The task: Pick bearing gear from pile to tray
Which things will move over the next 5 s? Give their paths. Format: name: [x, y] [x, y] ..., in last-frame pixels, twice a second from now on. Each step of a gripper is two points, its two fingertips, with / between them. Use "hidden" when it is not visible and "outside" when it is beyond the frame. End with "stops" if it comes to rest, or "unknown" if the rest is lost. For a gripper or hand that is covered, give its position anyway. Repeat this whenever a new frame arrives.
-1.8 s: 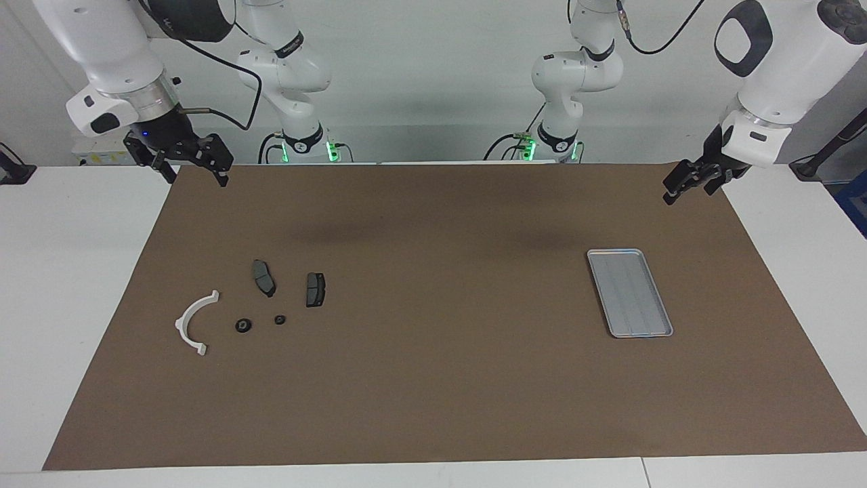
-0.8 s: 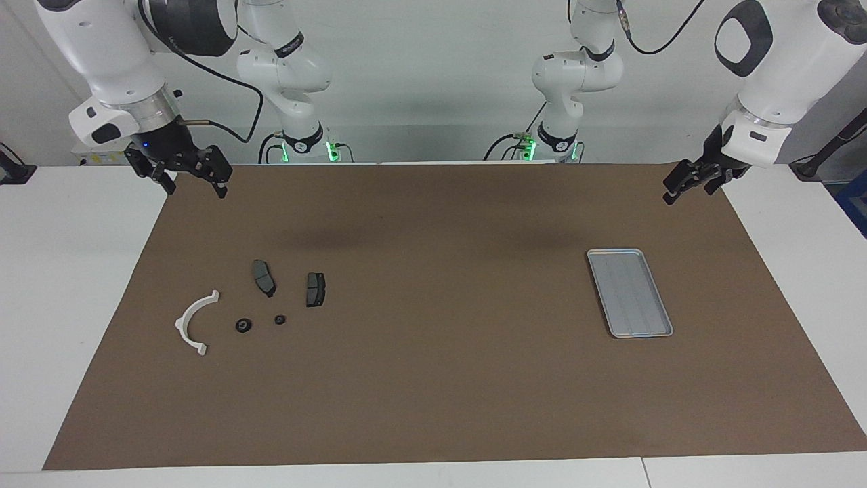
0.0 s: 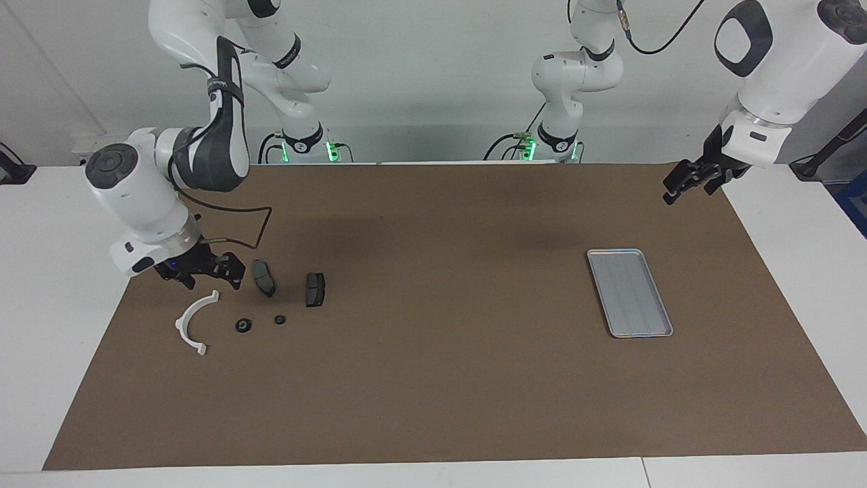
larger black bearing gear: [244, 325] [244, 325] [244, 325] [244, 325] [244, 325] [244, 325] [238, 323] [346, 292] [438, 273] [439, 278] [437, 280]
robot's right gripper: [193, 284]/[235, 285] [201, 307]/[242, 307] [206, 318]/[246, 318] [218, 324]/[258, 323] [224, 322]/[262, 321] [229, 324]/[260, 323] [233, 322]/[248, 321] [353, 285]/[367, 288] [432, 272]/[445, 275] [433, 277]/[445, 281] [428, 278]/[444, 283]

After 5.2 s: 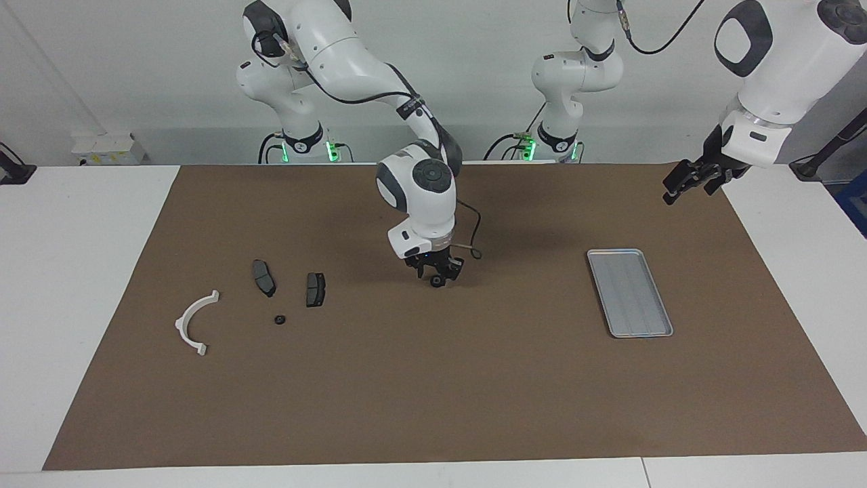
smaller black bearing gear: [279, 320] [279, 320] [279, 320] [279, 320] [279, 320] [279, 320] [279, 320] [279, 318] [294, 309] [337, 296] [362, 287]
robot's right gripper: [414, 275]/[440, 284] [311, 294]/[352, 298] [271, 312]/[311, 308] [248, 317]/[288, 311] [253, 319]/[291, 313] [257, 319]/[296, 314] [267, 322]/[296, 319] [279, 322]/[289, 321] [278, 310]/[289, 309] [331, 298]/[342, 298] [361, 288]/[372, 289]

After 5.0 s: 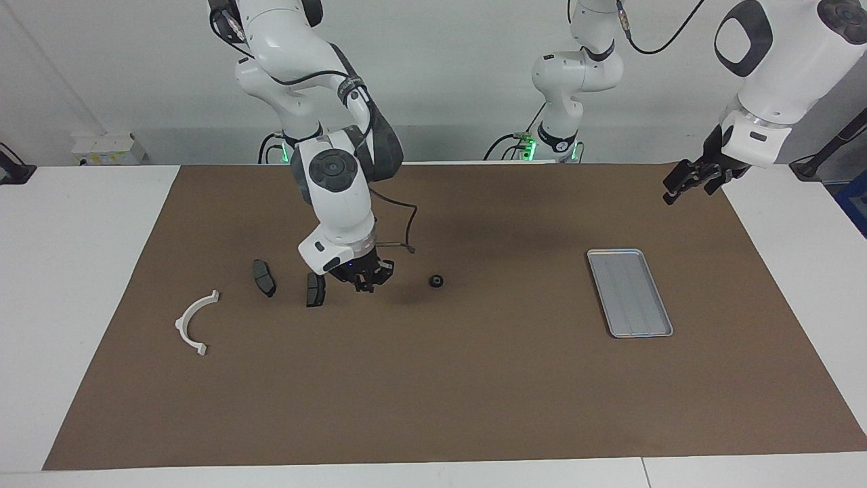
smaller black bearing gear: [364, 286] [360, 287] [359, 289] [356, 289] [354, 290] [353, 290] [352, 290] [359, 288] [397, 280] stops
robot's right gripper: [361, 288]/[371, 289] [356, 290]/[366, 291] [354, 290]/[365, 291] [351, 291]/[361, 292] [350, 291]/[360, 292] [350, 291]/[360, 292] [347, 292]/[357, 293] [359, 291]/[369, 292] [396, 280]/[406, 281] stops

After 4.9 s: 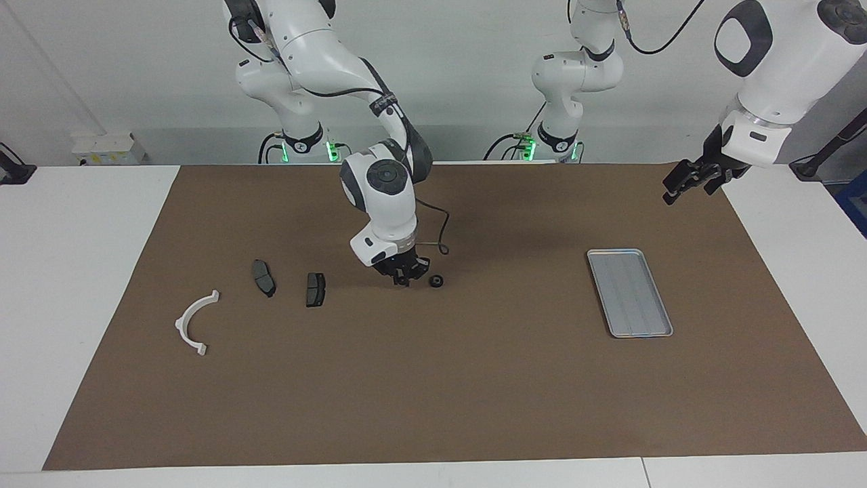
robot's left gripper: [674, 199]/[712, 190] [674, 199]/[712, 190] [674, 199]/[712, 190] [674, 199]/[712, 190] [674, 199]/[712, 190] [671, 199]/[709, 189] [654, 204]/[691, 193] [582, 226]/[615, 212] [508, 268]/[537, 250] [456, 293]/[482, 275] [432, 287]/[459, 269]
robot's right gripper: [397, 282]/[406, 284] [395, 285]/[404, 286] [390, 283]/[408, 286] [381, 281]/[417, 286] [356, 289]/[394, 294] [282, 297]/[324, 297] [203, 283]/[249, 282] [185, 279]/[231, 280] [184, 278]/[229, 279] [177, 278]/[223, 278] [175, 278]/[221, 278]

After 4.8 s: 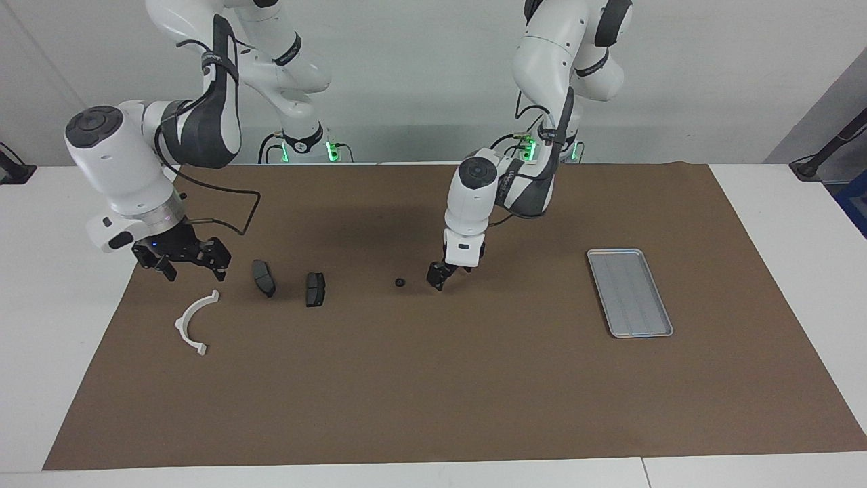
larger black bearing gear: [436, 281] [436, 281] [436, 281] [436, 281] [436, 281] [436, 281] [436, 281] [434, 281] [433, 283] [458, 287] [526, 281]
robot's left gripper: [440, 288]/[466, 271] [425, 292]/[451, 273] [422, 291]/[448, 271] [424, 289]/[445, 272] [424, 289]/[445, 272] [423, 287]/[442, 273] [425, 287]/[441, 275] [429, 289]/[446, 277] [434, 288]/[445, 279] [462, 295]/[473, 285] [554, 282]/[567, 273]

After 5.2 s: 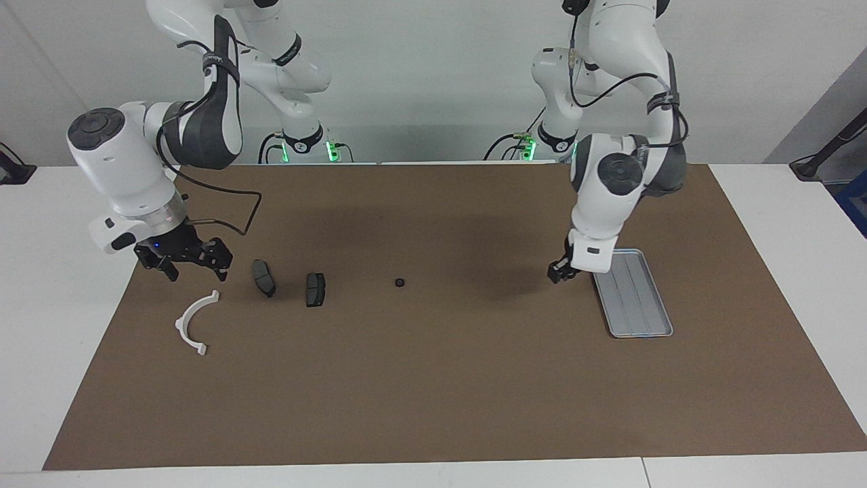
larger black bearing gear: [557, 275] [621, 260] stops
robot's left gripper: [593, 270]/[607, 263] [625, 266]/[639, 262] [616, 267]/[629, 263] [613, 268]/[627, 265] [610, 270]/[632, 264] [611, 270]/[640, 261] [545, 270]/[573, 256] [453, 277]/[481, 257] [414, 291]/[440, 270] [392, 289]/[417, 270] [389, 287]/[411, 270]
robot's right gripper: [178, 278]/[224, 278] [185, 279]/[231, 278] [186, 278]/[231, 277] [156, 228]/[207, 228] [156, 181]/[208, 181] stops

